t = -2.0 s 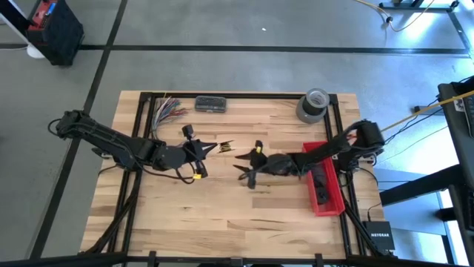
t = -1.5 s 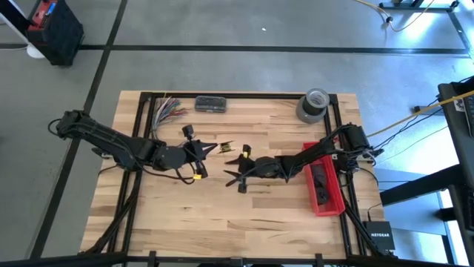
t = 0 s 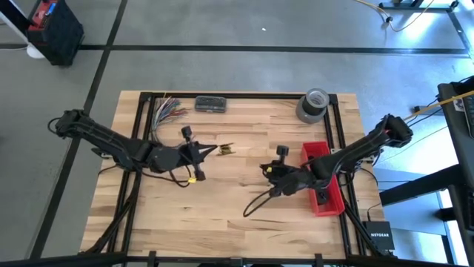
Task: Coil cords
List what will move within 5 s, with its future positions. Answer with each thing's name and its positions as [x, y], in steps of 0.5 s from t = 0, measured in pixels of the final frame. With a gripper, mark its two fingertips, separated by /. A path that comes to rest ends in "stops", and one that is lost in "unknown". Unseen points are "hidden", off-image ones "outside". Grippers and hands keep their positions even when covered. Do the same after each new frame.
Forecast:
black spool: [226, 149] [230, 139] [229, 141] [229, 141] [230, 141] [229, 141] [228, 144] [227, 146] [226, 149] [226, 142] [225, 134]
robot's left gripper: [217, 145]/[217, 145] [220, 139]/[220, 139] [220, 140]/[220, 140] [220, 139]/[220, 139] [220, 140]/[220, 140] [220, 140]/[220, 140] [220, 140]/[220, 140] [220, 139]/[220, 139] [217, 145]/[217, 145] [219, 142]/[219, 142] [222, 128]/[222, 128]
robot's right gripper: [261, 166]/[261, 165] [241, 170]/[242, 170] [245, 173]/[245, 167] [225, 171]/[226, 165] [223, 176]/[224, 170] [221, 176]/[221, 170] [221, 174]/[222, 169] [220, 174]/[220, 174] [247, 158]/[247, 158] [245, 183]/[245, 183] [229, 194]/[229, 194]

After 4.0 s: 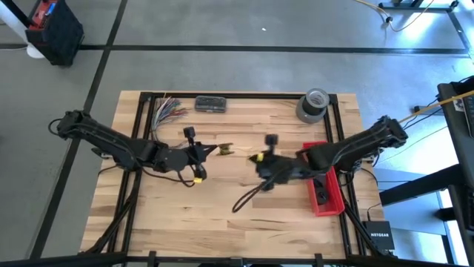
black spool: [226, 149] [226, 142] [225, 134] [224, 132] [221, 142] [225, 147] [228, 151] [230, 148] [229, 132] [227, 146] [234, 158]
thin yellow wire: [234, 152] [235, 150] [235, 148] [237, 148] [242, 151] [243, 153] [244, 154] [244, 154] [244, 149] [247, 155] [250, 160]
robot's left gripper: [217, 145]/[217, 145] [219, 142]/[219, 142] [222, 128]/[222, 128] [214, 128]/[214, 128] [212, 139]/[212, 139] [214, 144]/[214, 144] [219, 148]/[219, 148] [220, 146]/[220, 146] [221, 131]/[221, 131] [217, 140]/[217, 140] [225, 157]/[225, 157]
robot's right gripper: [247, 158]/[247, 158] [245, 183]/[245, 183] [229, 194]/[229, 194] [256, 180]/[256, 180] [264, 177]/[264, 177] [265, 172]/[266, 164] [239, 157]/[241, 151] [237, 154]/[237, 153] [228, 172]/[228, 172] [254, 166]/[254, 166] [243, 167]/[243, 167]

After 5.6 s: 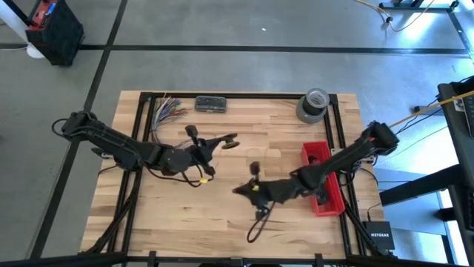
black spool: [230, 141] [219, 145] [228, 154] [224, 135] [217, 131] [219, 142] [230, 159] [221, 122] [215, 129] [213, 138] [221, 147]
thin yellow wire: [248, 158] [250, 158] [253, 160] [251, 159] [253, 160] [257, 161] [259, 165] [256, 161] [260, 161] [264, 162] [267, 163]
robot's left gripper: [221, 139]/[221, 139] [211, 143]/[211, 143] [218, 151]/[218, 151] [217, 133]/[217, 133] [208, 129]/[208, 129] [209, 138]/[209, 138] [220, 155]/[220, 155] [212, 125]/[212, 125] [198, 125]/[198, 125] [210, 138]/[210, 138] [221, 152]/[221, 152]
robot's right gripper: [232, 190]/[232, 190] [272, 168]/[272, 168] [267, 168]/[267, 168] [243, 199]/[243, 198] [272, 192]/[272, 192] [289, 160]/[290, 159] [277, 160]/[277, 160] [250, 197]/[250, 197] [275, 193]/[274, 192] [292, 158]/[292, 158] [289, 157]/[289, 157]

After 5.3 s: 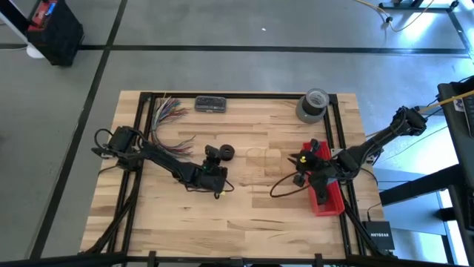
robot's left gripper: [222, 153]/[222, 155] [220, 164]/[220, 171] [215, 155]/[215, 163] [196, 146]/[197, 153] [193, 146]/[194, 153] [184, 147]/[185, 154] stops
robot's right gripper: [288, 159]/[289, 156] [287, 162]/[289, 156] [289, 149]/[290, 147] [298, 147]/[298, 147] [293, 151]/[293, 150] stops

